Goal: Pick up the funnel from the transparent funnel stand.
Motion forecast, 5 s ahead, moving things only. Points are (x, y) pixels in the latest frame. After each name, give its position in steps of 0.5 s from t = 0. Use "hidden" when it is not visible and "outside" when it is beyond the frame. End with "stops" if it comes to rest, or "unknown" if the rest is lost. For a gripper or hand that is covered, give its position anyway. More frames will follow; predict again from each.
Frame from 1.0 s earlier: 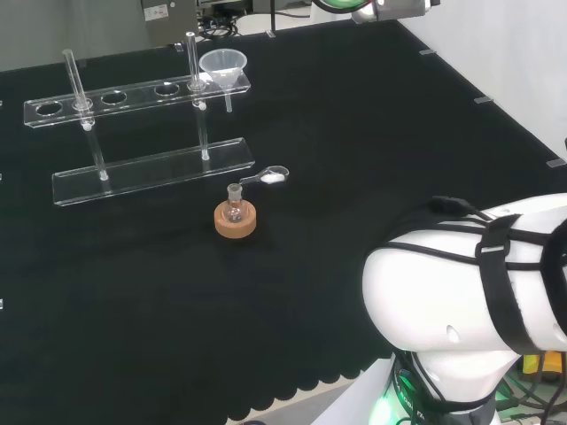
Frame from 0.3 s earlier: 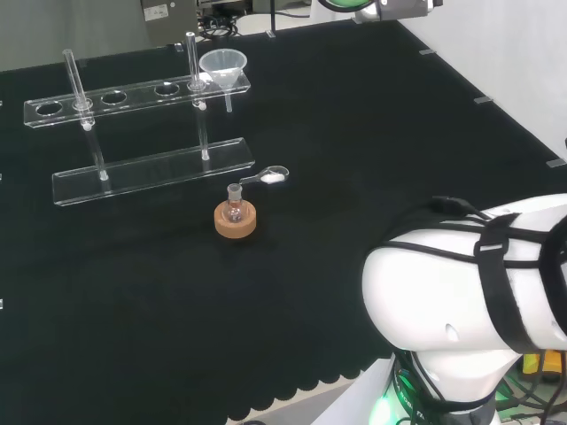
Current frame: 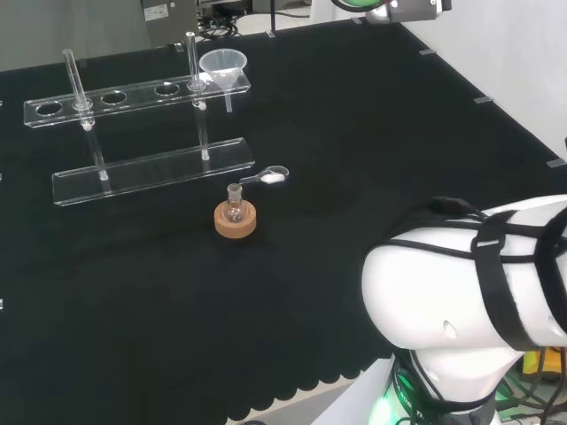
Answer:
robot's hand: outside outside outside outside (280, 4) (263, 18) (241, 30) (227, 35) (221, 45) (220, 49) (215, 54)

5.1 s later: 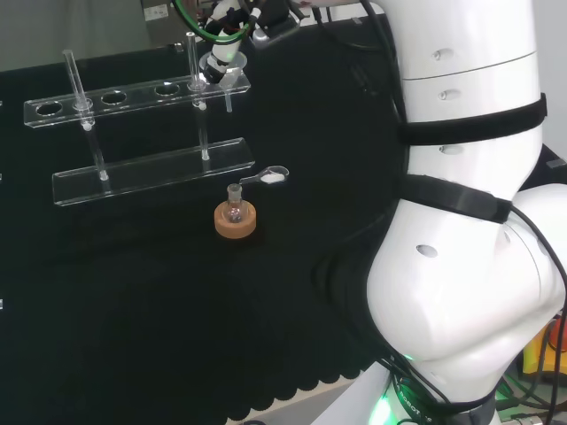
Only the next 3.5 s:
translucent plastic funnel: (224, 72) (224, 72) (224, 72) (224, 72) (224, 72) (225, 75) (227, 67) (224, 43)
robot's hand: (214, 55) (212, 60) (211, 66) (214, 64) (214, 68) (217, 70) (229, 66) (224, 37)

